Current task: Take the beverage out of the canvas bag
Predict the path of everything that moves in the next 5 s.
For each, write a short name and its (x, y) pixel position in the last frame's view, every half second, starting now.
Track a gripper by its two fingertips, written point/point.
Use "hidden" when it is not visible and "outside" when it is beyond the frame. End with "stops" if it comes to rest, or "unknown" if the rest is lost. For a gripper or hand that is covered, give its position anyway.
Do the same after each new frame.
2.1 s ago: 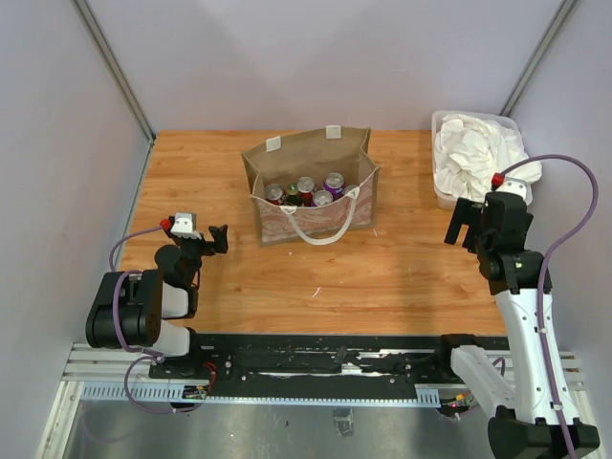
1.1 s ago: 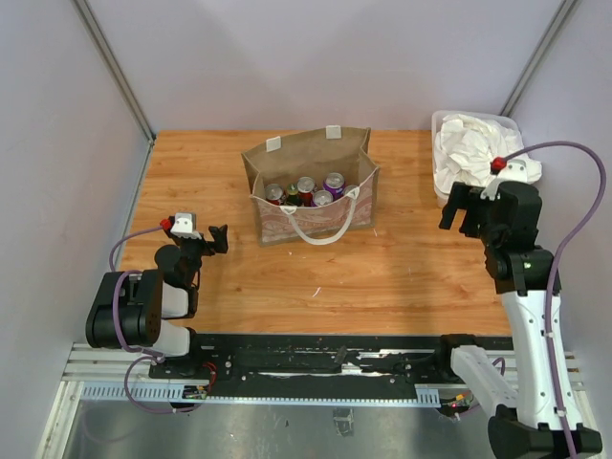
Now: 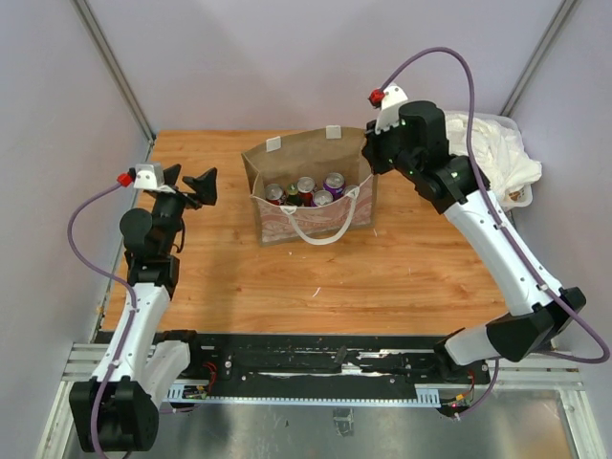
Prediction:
canvas bag: (311, 186) (311, 186) (311, 186) (309, 187) (309, 189) (310, 193) (313, 195) (313, 195) (314, 195) (316, 196) (319, 198)
red cola can: (350, 199) hidden hidden hidden hidden hidden hidden hidden hidden (340, 220) (337, 224)
robot's left gripper: (181, 165)/(215, 167) (225, 177)/(253, 180) (240, 173)/(269, 176) (259, 190)/(275, 192) (264, 206)/(267, 207) (274, 218)/(277, 218) (278, 223)/(281, 224) (279, 223)/(282, 223) (284, 220)/(287, 221) (288, 222)/(290, 223) (291, 228)/(293, 228)
robot's right gripper: (362, 152)/(362, 151) (323, 181)/(323, 181) (314, 210)/(314, 210) (315, 221)/(316, 221) (314, 218)/(314, 218) (315, 223)/(315, 222) (331, 245)/(331, 245) (321, 220)/(321, 220) (326, 235)/(326, 235) (349, 242)/(349, 242) (322, 212)/(338, 203)

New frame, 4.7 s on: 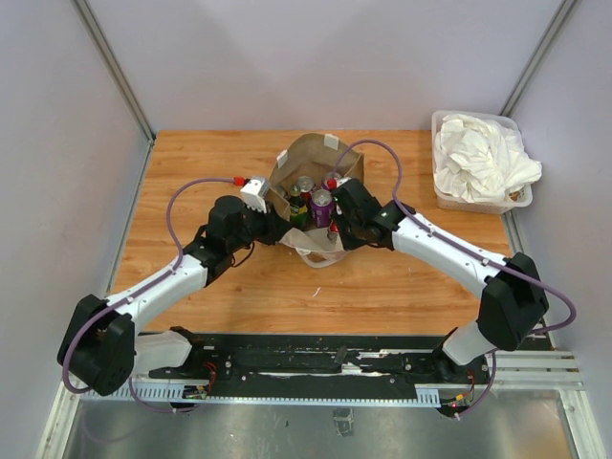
red cola can: (338, 223) (336, 224) hidden hidden hidden hidden hidden hidden hidden hidden (352, 215)
robot's right gripper: (344, 242)/(346, 241) (316, 200)/(328, 192) (317, 233)/(329, 225) (322, 244)/(353, 232) (323, 239)/(354, 230) (334, 232)/(359, 226) (346, 230)/(360, 226) (340, 230)/(370, 224) (345, 228)/(364, 224) (362, 227)/(362, 227) (374, 196)/(374, 196)

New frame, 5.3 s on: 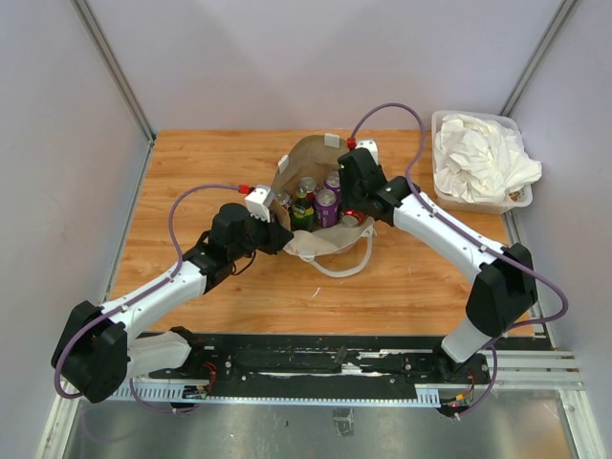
purple soda can: (326, 208) (326, 208) (327, 208) (327, 208) (329, 208) hidden hidden hidden (412, 245) (406, 242) (406, 243)
robot's right gripper: (349, 201)/(367, 198) (319, 201)/(347, 195) (312, 201)/(340, 196) (313, 207)/(340, 202) (317, 207)/(337, 203) (321, 197)/(342, 191) (360, 159)/(388, 151) (422, 215)/(450, 215) (403, 237)/(427, 238) (397, 233)/(419, 236) (397, 221)/(430, 227)

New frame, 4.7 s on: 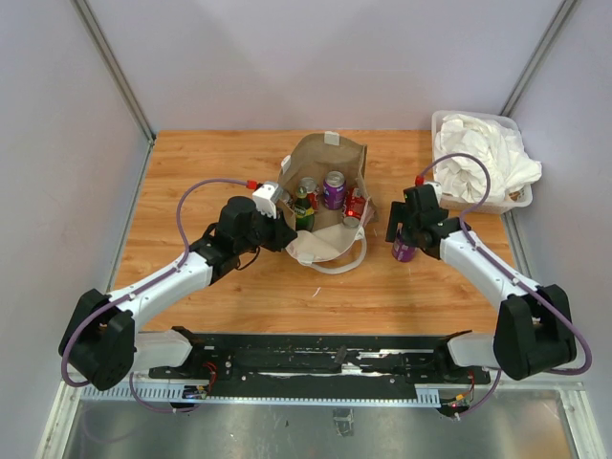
robot's right gripper: (394, 235)/(425, 240) (398, 195)/(432, 201) (347, 177)/(348, 177) (334, 213)/(340, 211) (330, 218)/(360, 216) (335, 216)/(366, 216) (342, 218)/(368, 218) (349, 217)/(369, 217) (349, 203)/(371, 203) (350, 193)/(372, 191) (349, 164)/(375, 160)

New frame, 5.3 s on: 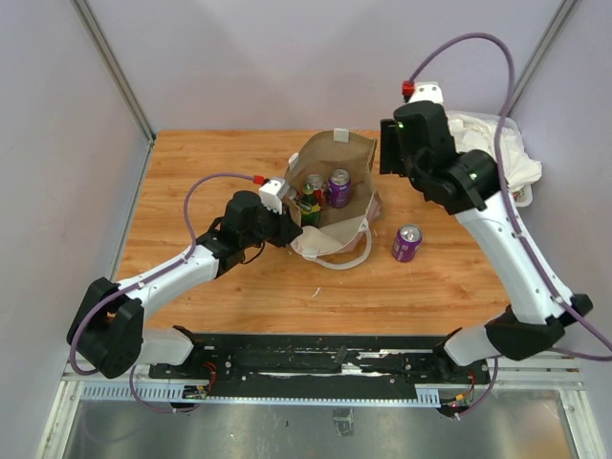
red cola can: hidden hidden (429, 273) (417, 271) (412, 274) stops
robot's right gripper: (390, 155)/(420, 153) (438, 215)/(467, 219) (427, 266)/(453, 270) (410, 274)/(435, 278) (402, 277)/(426, 281) (395, 273)/(429, 279) (390, 215)/(413, 214) (338, 167)/(355, 163) (329, 172)/(348, 168) (327, 176)/(352, 173) (331, 175)/(356, 174)

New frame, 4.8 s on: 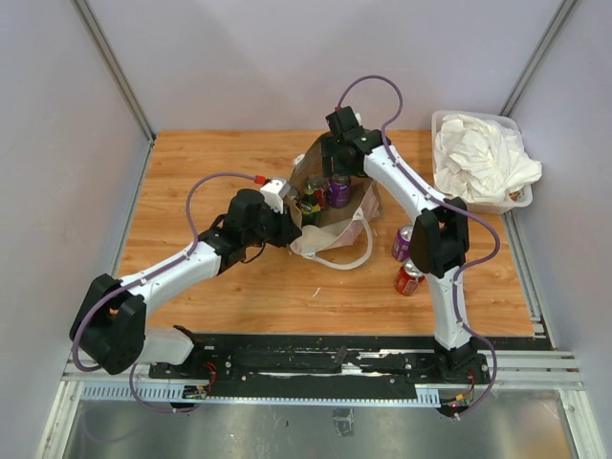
purple soda can: (338, 188) (338, 188) (338, 188) (338, 189) (339, 190) (346, 187) (349, 176) (368, 216) (385, 278) (370, 274) (367, 270)
robot's right gripper: (331, 174)/(357, 173) (331, 177)/(356, 176) (330, 177)/(354, 176) (329, 184)/(351, 183) (330, 184)/(350, 182) (336, 181)/(358, 176) (335, 169)/(359, 161) (363, 209)/(390, 199) (372, 269)/(396, 262) (357, 268)/(380, 261) (356, 261)/(379, 257)

